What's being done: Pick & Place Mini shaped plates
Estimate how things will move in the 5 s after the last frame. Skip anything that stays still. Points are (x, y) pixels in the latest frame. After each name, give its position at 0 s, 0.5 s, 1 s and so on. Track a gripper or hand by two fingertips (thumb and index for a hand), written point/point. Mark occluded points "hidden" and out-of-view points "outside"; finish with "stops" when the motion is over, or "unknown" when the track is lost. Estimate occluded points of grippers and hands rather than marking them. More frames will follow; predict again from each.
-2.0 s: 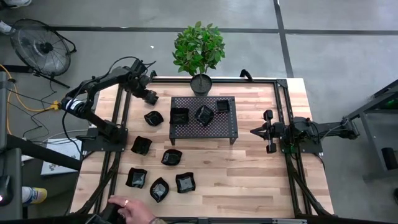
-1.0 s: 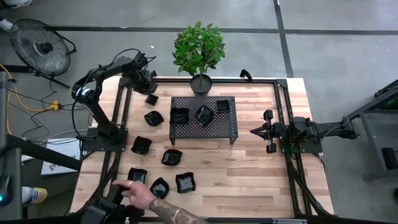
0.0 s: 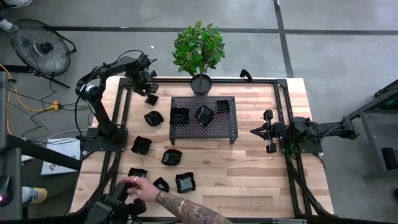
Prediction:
small black square plate: (151, 100) (151, 100) (151, 100) (151, 100) (151, 100) (151, 98) (151, 96) (151, 90) (153, 86) (154, 83) (169, 90)
tattooed human hand: (127, 191)/(120, 181) (132, 189)/(124, 178) (133, 187)/(124, 177) (135, 187)/(126, 177) (136, 187)/(127, 177) (136, 187)/(127, 177) (128, 189)/(122, 179) (117, 197)/(106, 187) (164, 211)/(159, 202) (238, 220)/(245, 206) outside
robot's left gripper: (145, 96)/(149, 97) (145, 97)/(150, 98) (145, 98)/(150, 98) (146, 98)/(148, 98) (146, 98)/(148, 99) (147, 98)/(147, 98) (147, 94)/(147, 94) (147, 88)/(147, 88) (149, 83)/(149, 83) (148, 80)/(148, 80) (163, 87)/(163, 87)

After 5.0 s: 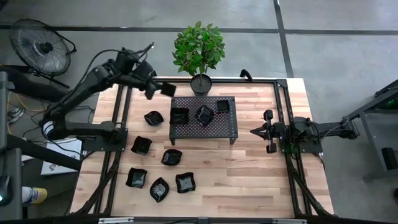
small black square plate: (169, 90) (191, 95) (210, 98) (225, 101) (223, 100) (224, 101) (225, 102) (225, 102) stops
robot's left gripper: (163, 87)/(163, 87) (184, 94)/(184, 94) (208, 101)/(208, 101) (220, 101)/(220, 101) (218, 98)/(218, 98) (216, 101)/(216, 101) (218, 102)/(218, 102) (218, 102)/(218, 102) (219, 99)/(219, 99) stops
robot's right gripper: (250, 132)/(250, 131) (250, 132)/(250, 131) (250, 132)/(250, 131) (250, 132)/(250, 131) (250, 132)/(250, 131) (250, 132)/(250, 131) (250, 132)/(250, 131) (250, 132)/(250, 131) (250, 132)/(250, 131) (252, 143)/(252, 143) (251, 141)/(251, 141)

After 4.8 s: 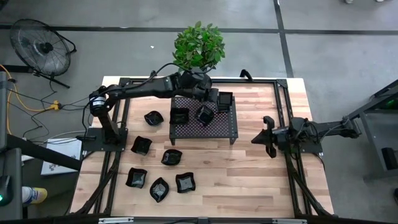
small black square plate: (226, 99) (226, 99) (226, 100) (227, 93) (229, 88) stops
robot's left gripper: (219, 98)/(219, 98) (219, 98)/(219, 98) (219, 98)/(219, 98) (223, 91)/(223, 91) (223, 84)/(223, 85) stops
robot's right gripper: (252, 142)/(251, 142) (251, 141)/(251, 141) (256, 118)/(256, 118) (251, 110)/(251, 110) (241, 93)/(243, 92) (233, 95)/(239, 90) (234, 90)/(238, 87) (234, 90)/(236, 89) stops

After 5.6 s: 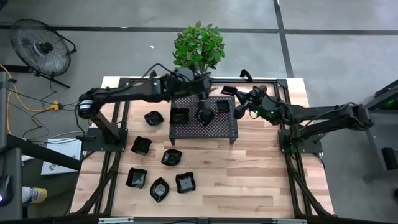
small black square plate: (229, 91) (227, 97) (225, 103) stops
robot's left gripper: (214, 79)/(216, 87) (194, 73)/(195, 81) (189, 81)/(189, 90) (188, 89)/(187, 97) (188, 90)/(188, 98) (188, 90)/(187, 98) (185, 92)/(185, 100) (184, 91)/(184, 99) (181, 93)/(181, 100) (169, 93)/(170, 101) (154, 99)/(156, 104)
robot's right gripper: (234, 92)/(234, 92) (237, 95)/(237, 95) (230, 103)/(230, 103) (228, 105)/(228, 105) (229, 103)/(229, 103) (229, 103)/(230, 103) (231, 101)/(233, 101) (233, 98)/(233, 98) (231, 103)/(231, 103) (241, 95)/(241, 95) (248, 96)/(248, 96)

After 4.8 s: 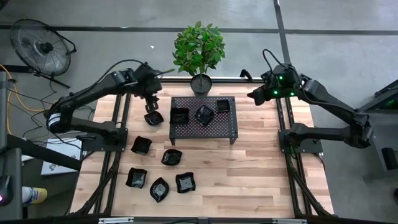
black leaf-shaped plate: (154, 118) (154, 118) (154, 118) (154, 118) (153, 118) (153, 118) (152, 118) (153, 113) (155, 105) (158, 96) (165, 86)
robot's left gripper: (157, 93)/(158, 99) (150, 106)/(152, 110) (148, 110)/(151, 114) (150, 111)/(152, 115) (150, 112)/(151, 115) (150, 113)/(150, 114) (149, 114)/(149, 114) (150, 106)/(150, 106) (151, 100)/(151, 100) (150, 91)/(150, 91) (158, 80)/(158, 80)
robot's right gripper: (246, 95)/(246, 95) (248, 100)/(248, 100) (248, 103)/(248, 103) (249, 105)/(249, 105) (249, 105)/(249, 105) (249, 105)/(249, 105) (250, 104)/(250, 104) (258, 100)/(258, 100) (263, 100)/(263, 100) (263, 94)/(263, 94) (241, 94)/(241, 94)

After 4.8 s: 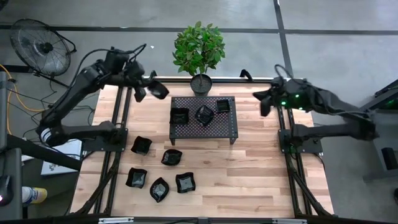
black leaf-shaped plate: (158, 90) (175, 81) (191, 74) (201, 70) (201, 70) (201, 70) (201, 70) (201, 71) (203, 69) (204, 72) (207, 73)
robot's left gripper: (152, 84)/(152, 84) (168, 73)/(168, 73) (183, 64)/(183, 64) (191, 65)/(191, 65) (190, 65)/(190, 65) (190, 64)/(190, 64) (190, 64)/(190, 64) (190, 65)/(190, 65) (191, 66)/(191, 66) (195, 71)/(197, 77) (187, 66)/(191, 76)
robot's right gripper: (253, 95)/(253, 95) (230, 91)/(230, 91) (215, 86)/(216, 85) (216, 80)/(221, 74) (211, 82)/(215, 76) (209, 80)/(213, 75) (210, 78)/(213, 75) (210, 77)/(213, 73) (212, 75)/(212, 75) stops

